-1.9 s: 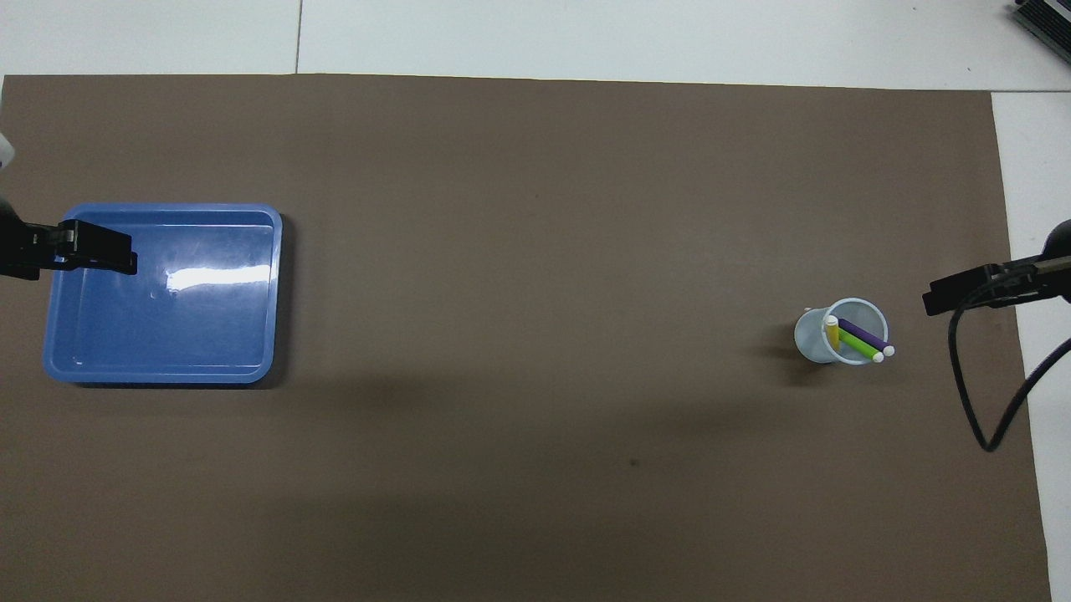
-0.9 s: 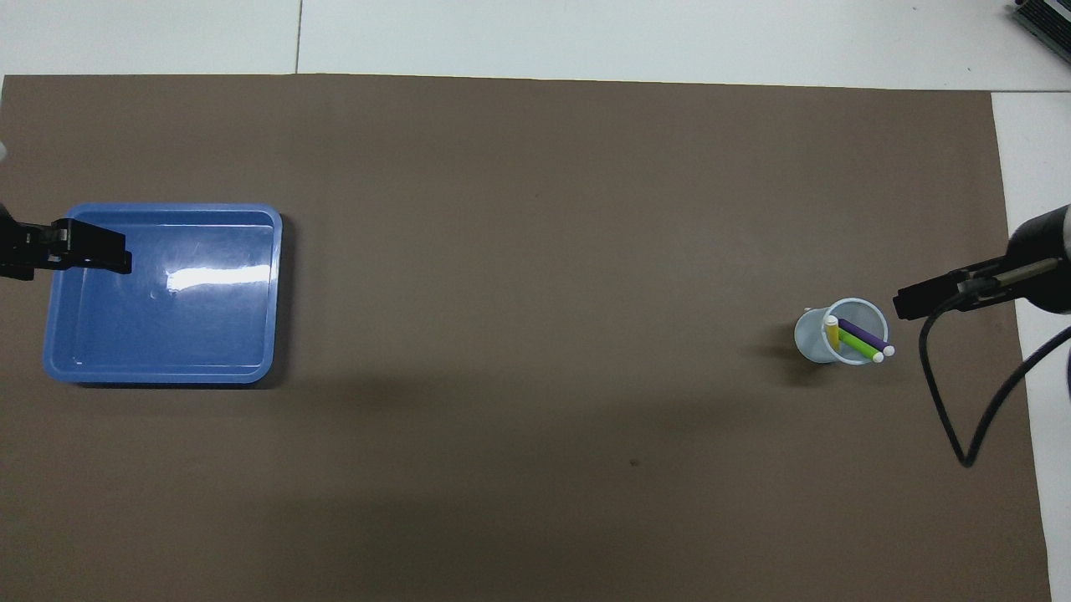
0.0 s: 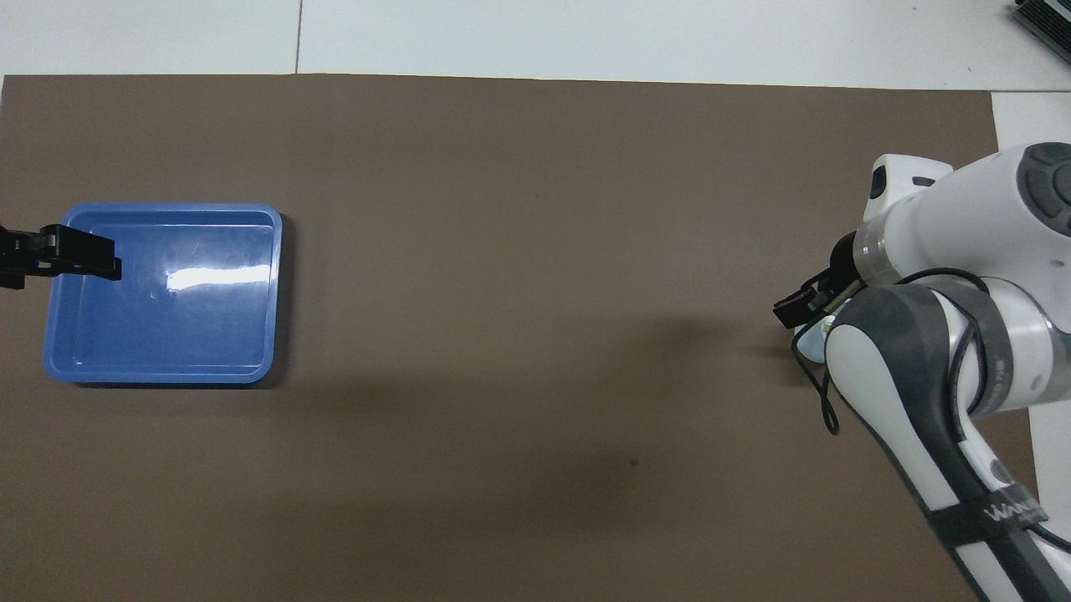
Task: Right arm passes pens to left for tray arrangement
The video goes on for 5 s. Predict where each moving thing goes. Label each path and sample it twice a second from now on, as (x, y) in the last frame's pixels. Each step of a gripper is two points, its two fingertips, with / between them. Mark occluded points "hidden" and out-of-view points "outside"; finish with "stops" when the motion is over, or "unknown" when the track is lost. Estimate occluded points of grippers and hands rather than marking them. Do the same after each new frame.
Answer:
yellow pen: hidden hidden hidden hidden hidden hidden hidden (858, 309) (783, 308) (625, 311) (499, 302)
robot's left gripper: (110, 268)/(17, 277) (137, 276)/(48, 289) (204, 271)/(124, 294) (230, 270)/(159, 301) (248, 264)/(179, 300) (270, 268)/(210, 310) (306, 265)/(272, 321) (361, 258)/(349, 322) (369, 257)/(362, 325) (373, 250)/(378, 322) (401, 246)/(425, 320)
robot's right gripper: (836, 266)/(782, 308) (811, 270)/(783, 327) (820, 291)/(802, 344) (829, 297)/(812, 344) (833, 300)/(818, 340) (825, 316)/(820, 328) (826, 316)/(822, 327) (881, 269)/(874, 282) (798, 279)/(786, 285) (659, 272)/(647, 267) (528, 283)/(517, 275)

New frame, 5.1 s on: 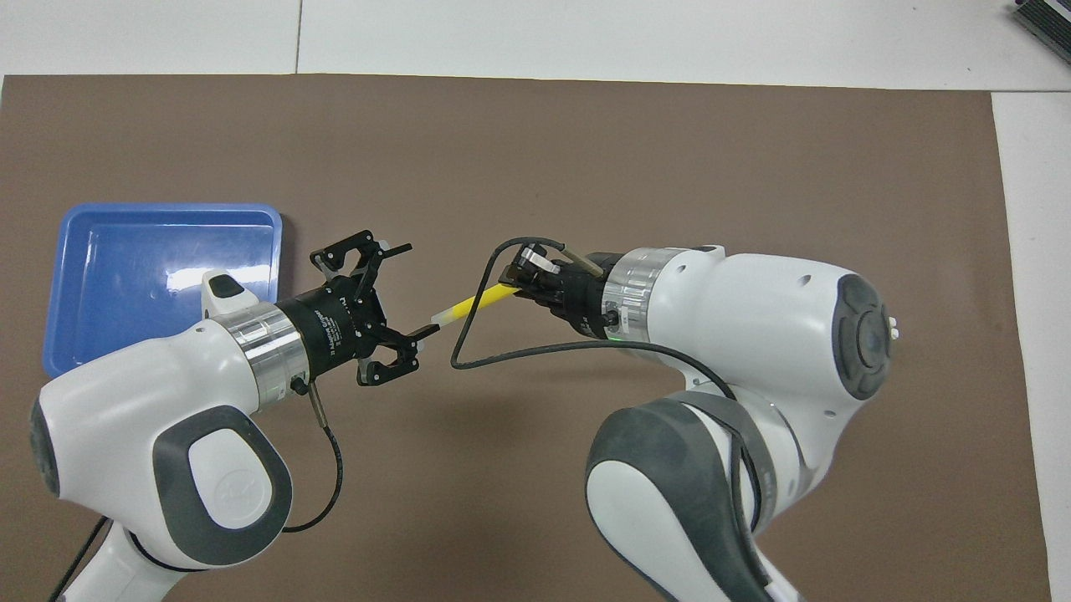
yellow pen: (477, 301) (450, 304) (452, 303) (451, 302) (450, 301) (447, 306) (453, 313) (387, 338) (281, 375) (198, 362) (182, 336)
robot's left gripper: (404, 247)/(431, 320) (422, 253)/(452, 325) (446, 282)/(470, 345) (445, 281)/(467, 339) (447, 285)/(465, 333) (446, 293)/(452, 308) (451, 299)/(456, 313) (392, 321)/(390, 334) (278, 360)/(268, 367) (202, 361)/(189, 362) (190, 333)/(177, 334)
robot's right gripper: (518, 285)/(508, 277) (486, 292)/(476, 283) (488, 291)/(477, 282) (488, 289)/(477, 280) (488, 289)/(478, 280) (485, 294)/(475, 285) (505, 295)/(474, 268) (669, 308)/(603, 312) (795, 280)/(740, 323) (879, 272)/(862, 334) (880, 263)/(877, 327)

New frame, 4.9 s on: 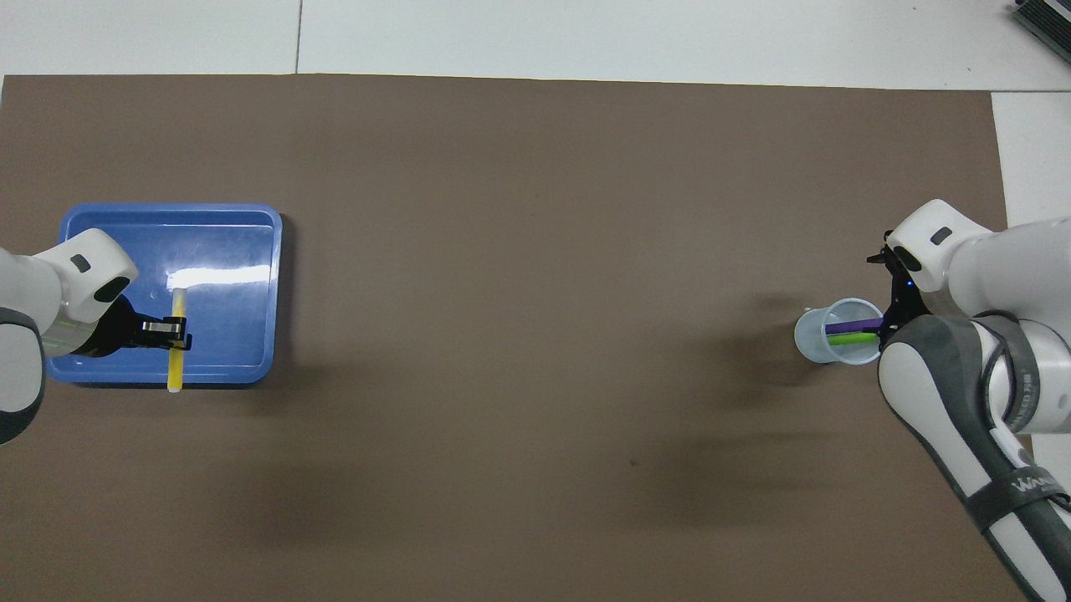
yellow pen: (176, 341) (201, 321) (219, 314) stops
robot's left gripper: (184, 340)/(171, 340) (208, 321)/(196, 322) (225, 313)/(214, 314) (228, 312)/(216, 312) (234, 313)/(204, 315) (218, 304)/(188, 306) (200, 302)/(163, 305) (209, 290)/(163, 307) (210, 288)/(159, 312) stops
robot's right gripper: (873, 263)/(870, 327) (882, 266)/(878, 330) (882, 268)/(878, 324) (878, 284)/(872, 322) (883, 303)/(871, 331) (882, 312)/(875, 327) (883, 313)/(876, 330) (885, 310)/(874, 333) (885, 314)/(879, 327) (883, 315)/(877, 327) (882, 305)/(876, 315)

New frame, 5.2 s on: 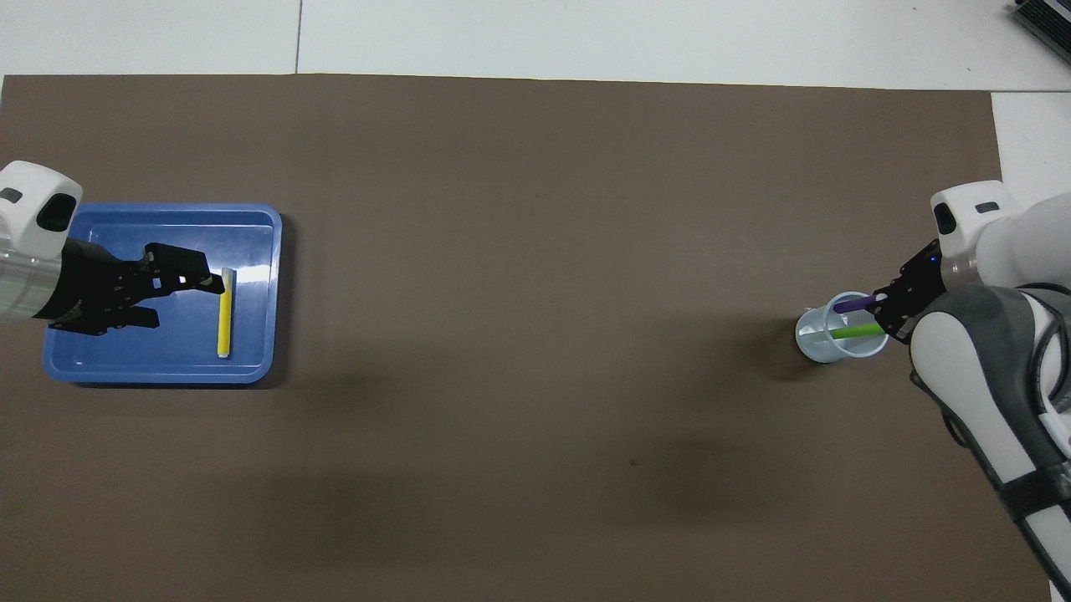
purple pen: (859, 304) (856, 309) (853, 313) (729, 317) (560, 303) (490, 281) stops
robot's left gripper: (216, 284)/(155, 316) (217, 283)/(158, 322) (268, 254)/(232, 316) (312, 218)/(310, 296) (372, 213)/(388, 284) (414, 236)/(439, 303) (443, 251)/(471, 316) (454, 256)/(487, 318) (474, 265)/(499, 312) (479, 269)/(488, 286) (481, 272)/(488, 285)
robot's right gripper: (878, 298)/(872, 309) (854, 292)/(847, 303) (867, 296)/(860, 307) (758, 298)/(746, 304) (592, 296)/(579, 293) (516, 289)/(508, 280) (521, 286)/(514, 277) stops

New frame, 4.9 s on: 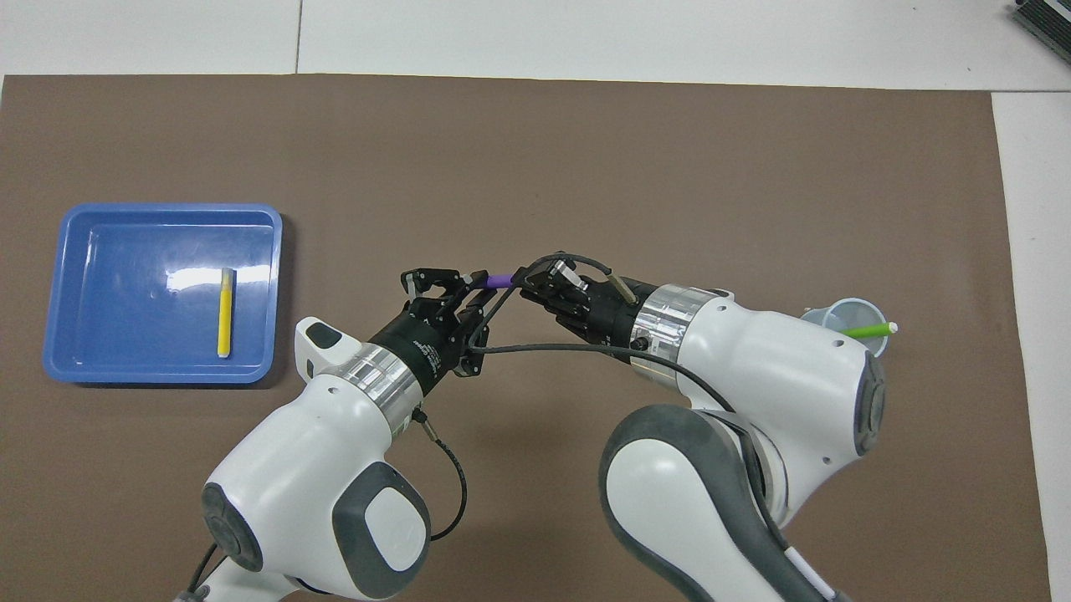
purple pen: (495, 281) (495, 281) (501, 282) (505, 283) (481, 295) (393, 320) (249, 351) (184, 347) (154, 339) (163, 327) (164, 318)
robot's left gripper: (481, 272)/(488, 285) (481, 272)/(488, 285) (487, 275)/(494, 288) (489, 276)/(495, 289) (478, 285)/(480, 298) (385, 304)/(381, 316) (252, 328)/(241, 335) (157, 342)/(144, 344) (151, 330)/(138, 330) (166, 314)/(154, 314) (164, 305)/(153, 306)
robot's right gripper: (524, 288)/(517, 279) (524, 288)/(517, 278) (527, 289)/(507, 263) (603, 314)/(547, 291) (736, 305)/(677, 326) (829, 277)/(786, 326) (862, 299)/(851, 349) (875, 305)/(869, 342) (894, 307)/(887, 339) (891, 313)/(886, 339) (891, 315)/(885, 341)

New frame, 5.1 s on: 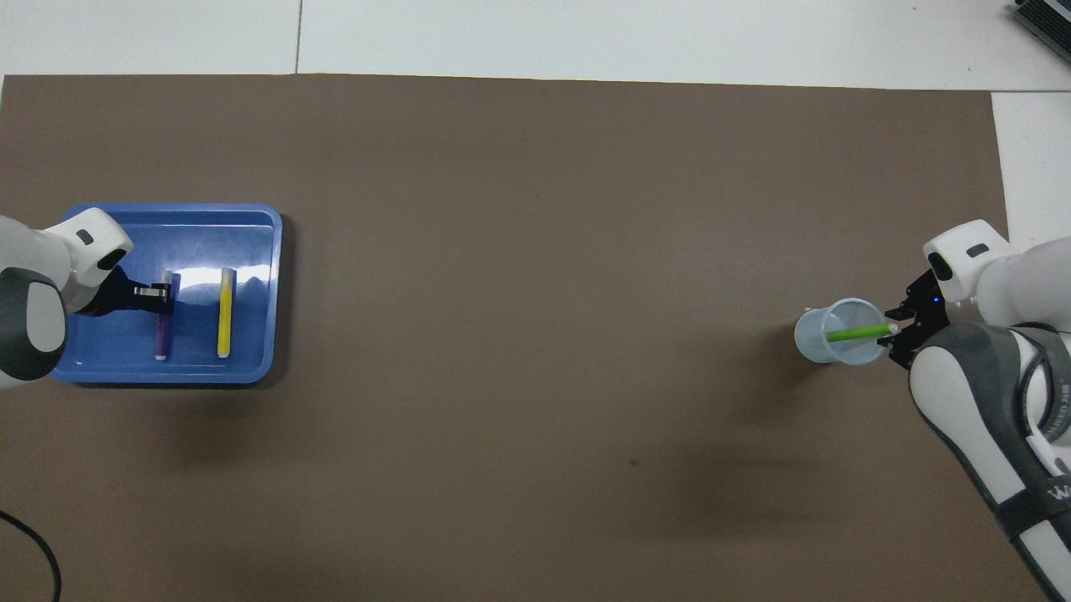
green pen: (860, 333) (859, 331) (858, 325) (836, 326) (766, 336) (608, 334) (485, 300) (447, 281) (438, 289) stops
robot's left gripper: (166, 304)/(155, 304) (169, 299)/(148, 300) (181, 294)/(129, 306) (178, 268)/(127, 294) (230, 228)/(195, 280) (298, 178)/(292, 249) (358, 204)/(366, 275) (388, 238)/(406, 312) (404, 245)/(423, 319) (435, 257)/(451, 329) (446, 275)/(454, 309)
robot's right gripper: (891, 317)/(884, 343) (888, 326)/(885, 337) (891, 320)/(887, 332) (860, 307)/(854, 318) (800, 314)/(792, 325) (627, 328)/(614, 331) (530, 297)/(522, 288) (479, 302)/(472, 292) stops

